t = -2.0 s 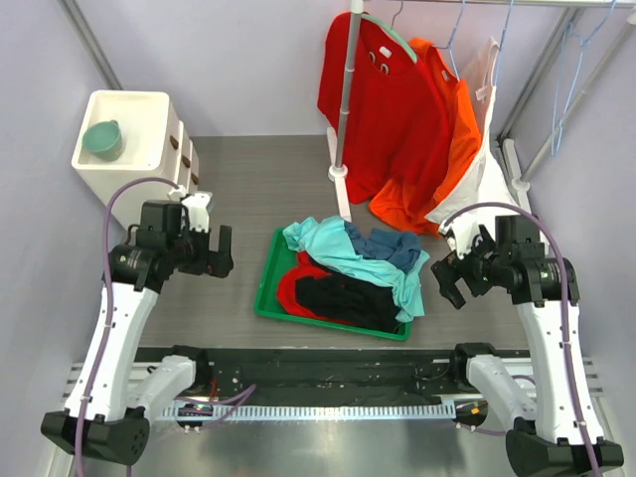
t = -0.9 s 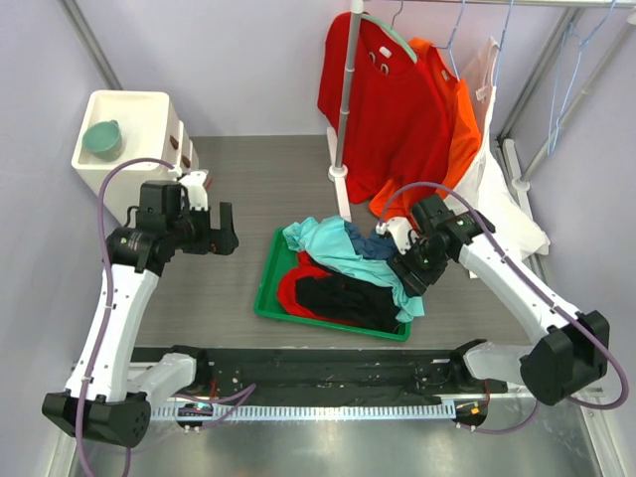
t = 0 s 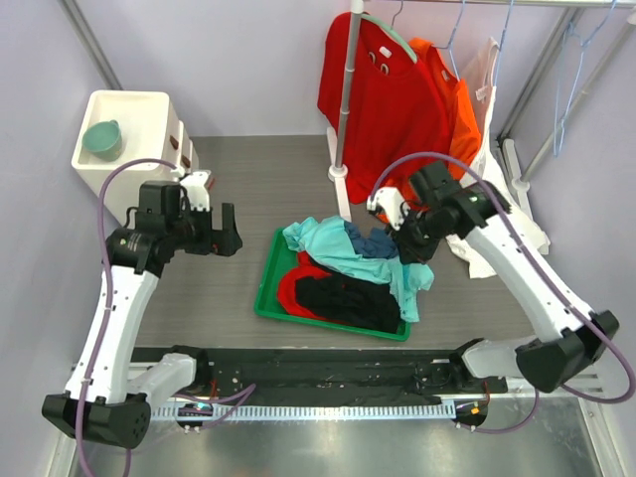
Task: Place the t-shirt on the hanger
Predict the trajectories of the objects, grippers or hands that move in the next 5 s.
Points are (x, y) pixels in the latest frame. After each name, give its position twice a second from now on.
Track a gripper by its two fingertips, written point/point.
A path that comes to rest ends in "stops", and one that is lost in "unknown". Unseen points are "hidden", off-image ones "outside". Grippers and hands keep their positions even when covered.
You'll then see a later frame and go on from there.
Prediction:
turquoise t-shirt: (360, 256) (372, 244) (368, 229) (373, 189) (387, 168) (383, 140) (354, 138) (318, 151) (306, 183) (261, 200) (268, 209)
dark blue garment: (380, 243) hidden hidden (382, 223) (377, 226) stops
robot's left gripper: (205, 238)/(241, 242) (209, 234)/(244, 240) (228, 225)/(257, 241) (248, 195)/(270, 221) (306, 214)/(320, 245) (353, 226)/(365, 250) (347, 201)/(373, 229) (294, 139)/(337, 164) (290, 122)/(291, 122) (241, 130)/(242, 130) (251, 139)/(252, 139)
robot's right gripper: (403, 262)/(403, 262) (400, 218)/(400, 218) (393, 181)/(393, 181) (391, 93)/(391, 93) outside outside outside (320, 15)/(320, 15) (299, 88)/(308, 79) (363, 201)/(391, 175) (391, 234)/(412, 213)

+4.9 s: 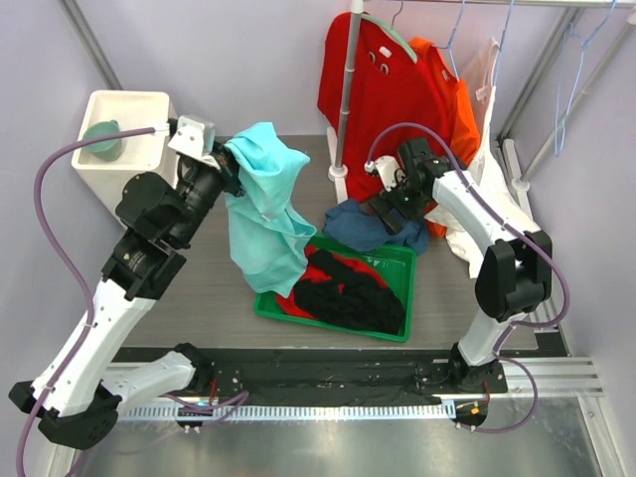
turquoise t-shirt: (268, 209) (268, 210) (263, 211) (252, 207) (260, 231) (268, 255) (316, 283) (322, 286) (322, 284) (320, 282) (327, 266)
dark blue garment: (377, 227) (375, 225) (365, 192) (369, 215) (362, 252) (355, 288) (355, 300) stops
robot's left gripper: (251, 138)/(252, 139) (252, 140)/(252, 140) (243, 141)/(244, 141) (221, 131)/(223, 131) (226, 143)/(227, 144) (287, 206)/(288, 207) (320, 232)/(333, 253) (263, 288)/(270, 323) (267, 303)/(265, 338) (286, 322)/(280, 345) (282, 282)/(282, 283)
robot's right gripper: (390, 233)/(412, 212) (395, 241)/(401, 235) (387, 186)/(388, 184) (384, 176)/(385, 174) (363, 283)/(365, 281) (361, 275)/(378, 248) (408, 252)/(436, 223) (352, 281)/(355, 251) (331, 258)/(331, 251) (329, 245)/(329, 245) (335, 222)/(335, 222)

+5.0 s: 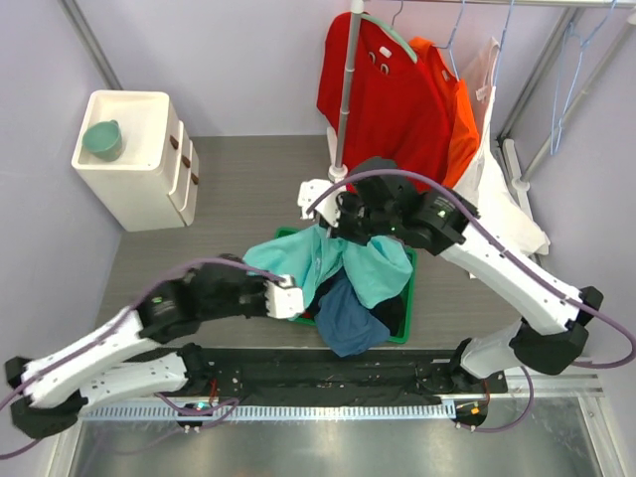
turquoise t-shirt: (326, 268) (357, 199) (362, 281) (359, 282) stops
robot's left gripper: (285, 289)/(285, 290) (227, 193)/(228, 194) (272, 274)/(272, 275) (280, 286)/(280, 287) (288, 256)/(288, 256) (278, 264)/(293, 282) (264, 213)/(288, 246) (280, 204)/(304, 232) (278, 217)/(302, 242) (274, 214)/(300, 239) (271, 202)/(298, 229)
robot's right gripper: (333, 227)/(333, 227) (398, 140)/(398, 140) (390, 275)/(390, 275) (387, 289)/(388, 285) (389, 269)/(390, 265) (391, 294)/(403, 258) (422, 182)/(465, 155) (508, 50)/(558, 67) (577, 72)/(620, 88) (559, 103)/(582, 108) (569, 95)/(569, 95)

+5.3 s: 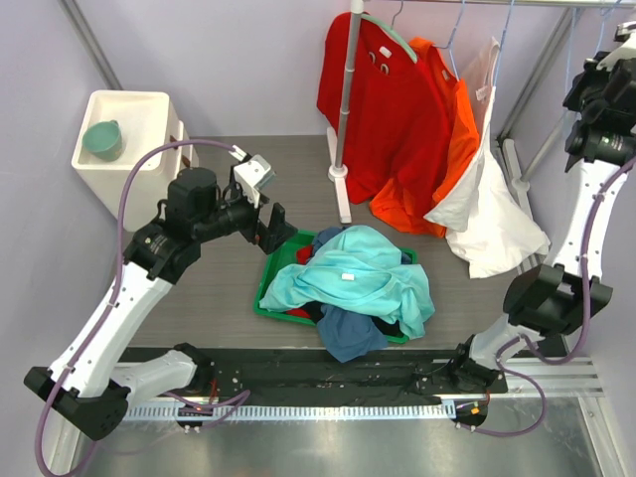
light blue wire hanger: (586, 60) (585, 93) (495, 141) (396, 193) (381, 241) (397, 266) (396, 267) (401, 274) (393, 275) (386, 275) (377, 267)
robot's left gripper: (270, 201)/(297, 229) (266, 203)/(293, 231) (274, 222)/(296, 250) (246, 226)/(269, 253) (248, 234)/(268, 268) (251, 236)/(268, 269) (255, 243)/(271, 272) (270, 253)/(286, 275) (287, 261)/(299, 277) (296, 270)/(299, 274) (302, 272)/(302, 272)
robot's right gripper: (580, 79)/(580, 79) (585, 127)/(585, 127) (506, 176)/(506, 176) (415, 217)/(415, 217) (415, 248)/(415, 248) (432, 274)/(432, 274) (427, 276)/(427, 276) (433, 283)/(433, 283) (426, 285)/(426, 285) (421, 286)/(421, 286) (415, 279)/(415, 279)

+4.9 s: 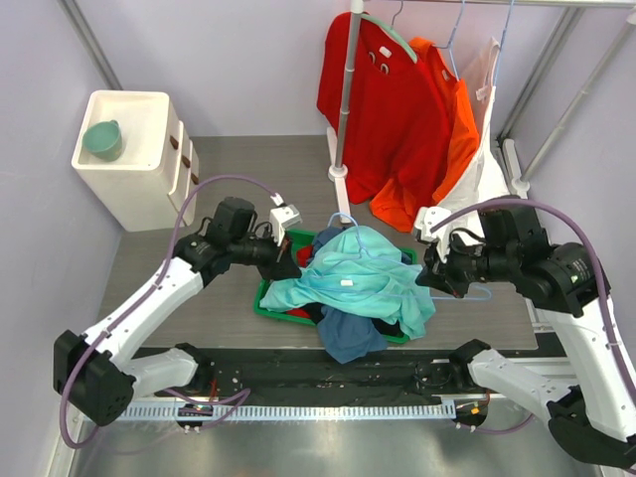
light blue wire hanger: (380, 268) (370, 263) (371, 265) (359, 262) (337, 258) (328, 259) (319, 265) (315, 273) (318, 279) (318, 278) (316, 273)
robot's left gripper: (302, 274)/(302, 274) (297, 262)/(302, 269) (301, 274)/(304, 279) (301, 268)/(301, 268) (304, 258)/(310, 266) (265, 243)/(275, 272) (295, 258)/(296, 271) (297, 273)/(297, 274) (297, 278)/(297, 280) (297, 278)/(297, 279) (293, 274)/(293, 276)
robot's right gripper: (417, 279)/(417, 279) (401, 271)/(401, 271) (403, 271)/(403, 271) (393, 268)/(393, 268) (360, 263)/(360, 263) (359, 262)/(359, 262) (348, 265)/(348, 265) (340, 263)/(352, 230) (355, 256)/(375, 236) (359, 285)/(373, 258) (369, 270)/(374, 262)

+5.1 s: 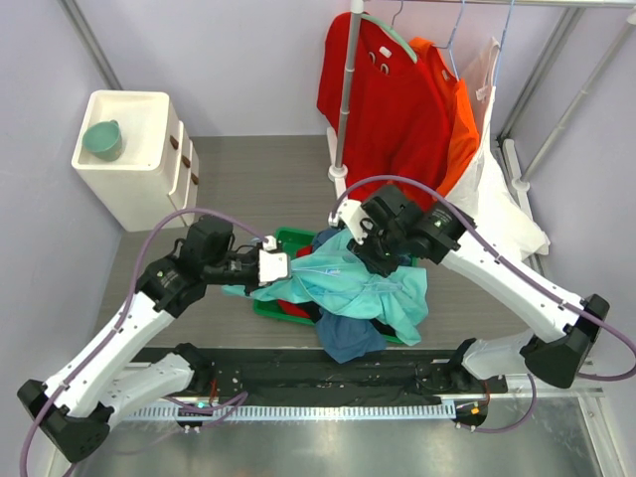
turquoise t-shirt: (344, 281) (341, 279) (348, 274) (353, 267) (356, 268) (354, 269) (354, 271) (356, 271) (372, 268) stops
light blue wire hanger: (316, 272) (309, 268) (333, 248) (336, 241) (336, 243) (335, 245) (336, 245) (338, 243) (347, 239) (353, 236) (355, 240)
robot's left gripper: (292, 274)/(292, 275) (281, 271)/(281, 273) (304, 245)/(304, 247) (315, 239)/(315, 240) (318, 242)/(318, 244) (318, 249)/(318, 250) (321, 249)/(321, 250) (317, 240)/(318, 248) (308, 230)/(310, 243) (320, 232)/(320, 232) (323, 237)/(323, 238)
robot's right gripper: (371, 269)/(375, 263) (395, 266)/(395, 266) (382, 243)/(382, 243) (372, 241)/(372, 241) (371, 247)/(372, 242) (375, 235)/(375, 235) (363, 257)/(365, 240) (368, 238)/(368, 237) (376, 220)/(376, 220) (387, 228)/(395, 207) (377, 234)/(388, 200)

